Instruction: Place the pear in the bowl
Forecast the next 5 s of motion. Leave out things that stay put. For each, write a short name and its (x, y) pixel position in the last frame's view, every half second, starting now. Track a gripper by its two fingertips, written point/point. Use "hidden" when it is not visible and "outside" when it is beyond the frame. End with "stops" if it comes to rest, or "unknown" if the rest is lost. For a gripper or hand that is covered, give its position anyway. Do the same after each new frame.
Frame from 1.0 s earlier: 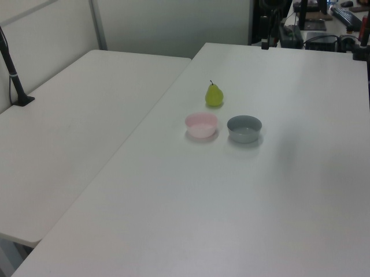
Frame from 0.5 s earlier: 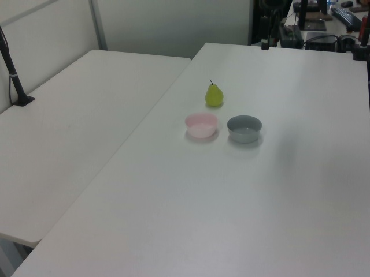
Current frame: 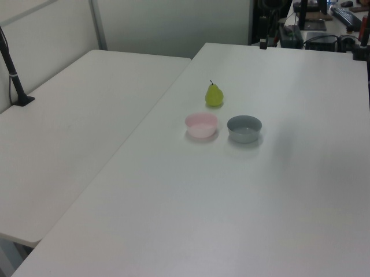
green pear: (214, 96) (214, 96) (214, 96) (214, 96) (213, 95) (213, 95) (212, 93) (213, 78) (208, 77) (201, 96) (201, 110)
gripper: (271, 38)/(263, 49) (255, 46)/(246, 56) (239, 72)/(230, 83) (230, 82)/(220, 93) (222, 89)/(212, 99) (218, 89)/(207, 98) (215, 90)/(206, 99) (216, 73)/(207, 82) (212, 72)/(201, 80) (204, 91)/(193, 99) (204, 105)/(194, 114)

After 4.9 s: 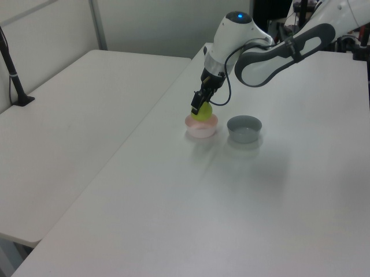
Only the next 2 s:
green pear: (201, 109) (201, 113) (203, 119) stops
gripper: (204, 103)/(194, 112) (204, 107)/(193, 117) (204, 103)/(192, 114) (210, 85)/(197, 96) (242, 57)/(231, 69)

